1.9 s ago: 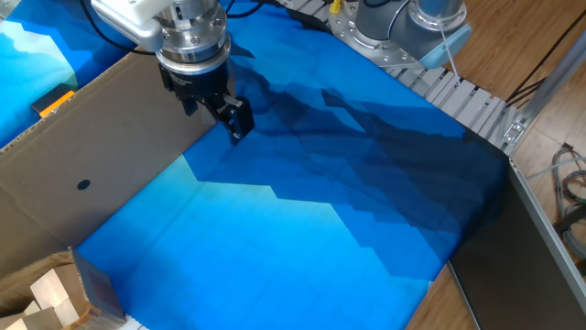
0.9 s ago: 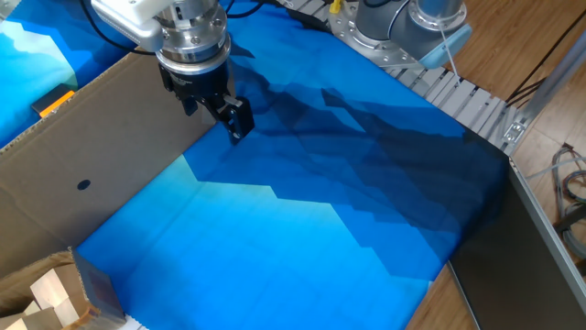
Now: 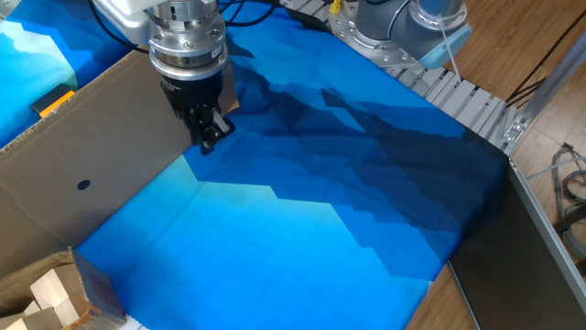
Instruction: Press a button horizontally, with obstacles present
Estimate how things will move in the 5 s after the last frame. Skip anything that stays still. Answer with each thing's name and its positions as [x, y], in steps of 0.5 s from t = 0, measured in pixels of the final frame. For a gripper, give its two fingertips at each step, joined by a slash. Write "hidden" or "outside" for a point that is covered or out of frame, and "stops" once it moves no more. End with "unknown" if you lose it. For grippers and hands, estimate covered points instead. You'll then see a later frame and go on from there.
gripper: [203, 145]/[203, 144] [205, 142]/[205, 142] [217, 134]/[216, 134] [221, 133]/[221, 133] [221, 135]/[220, 134] [219, 134]/[219, 134] [218, 134]/[218, 134] [216, 136]/[215, 136] [214, 137]/[214, 137] [209, 139]/[209, 139] [201, 145]/[200, 145]

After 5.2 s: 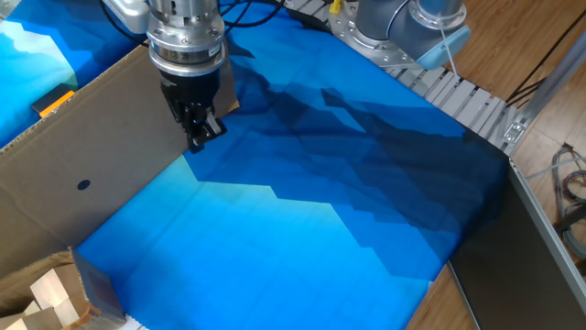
gripper: [196, 147]/[195, 146] [193, 134]/[193, 134] [175, 103]/[174, 102] [151, 67]/[151, 67] [131, 38]/[130, 37] [116, 28]/[116, 27] [106, 34]/[106, 34] [100, 52]/[100, 52] [97, 62]/[97, 62] [104, 57]/[104, 57] [94, 55]/[94, 55]

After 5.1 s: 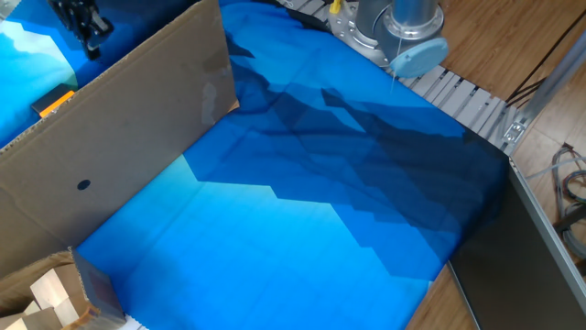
gripper: [94, 56]/[93, 55] [81, 76]/[81, 76] [76, 103]/[75, 103] [74, 121]/[73, 120] [74, 132]/[74, 132] [75, 138]/[75, 138] [78, 142]/[77, 141] [82, 140]/[81, 140] [85, 137]/[85, 136] [86, 133]/[86, 133] [85, 130]/[85, 130]

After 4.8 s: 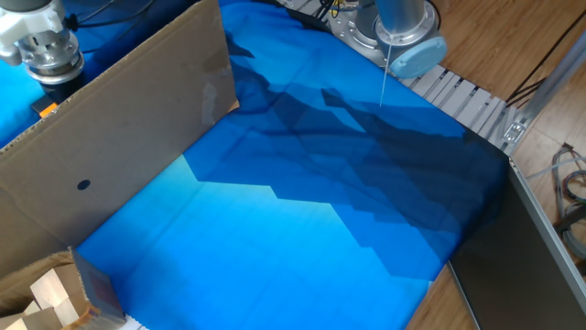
gripper: [86, 131]/[86, 131] [84, 128]/[84, 128] [79, 125]/[79, 125] [75, 123]/[74, 122] [71, 121]/[71, 121] [98, 134]/[98, 134] [94, 106]/[94, 106] [92, 73]/[92, 73] [80, 93]/[80, 93] [72, 96]/[72, 96] [80, 63]/[80, 62]

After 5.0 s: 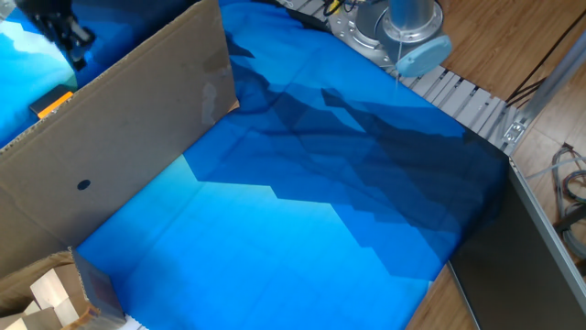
gripper: [79, 67]/[79, 66] [101, 53]/[101, 52] [106, 49]/[105, 49] [88, 56]/[88, 55] [76, 67]/[76, 67] [88, 35]/[88, 35] [135, 59]/[134, 59] [170, 98]/[170, 97] [190, 116]/[189, 115] [201, 135]/[201, 135] [203, 152]/[203, 151]

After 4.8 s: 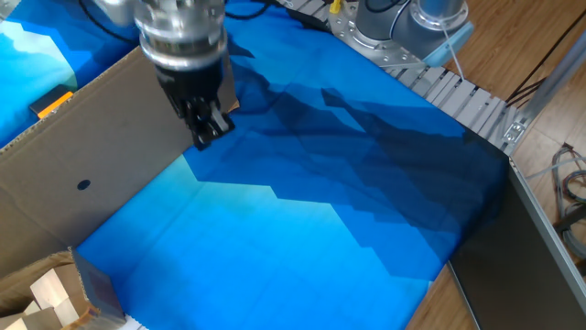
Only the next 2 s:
gripper: [203, 143]/[203, 142] [195, 157]/[194, 156] [200, 151]/[199, 151] [205, 151]/[205, 151] [206, 149]/[206, 148]

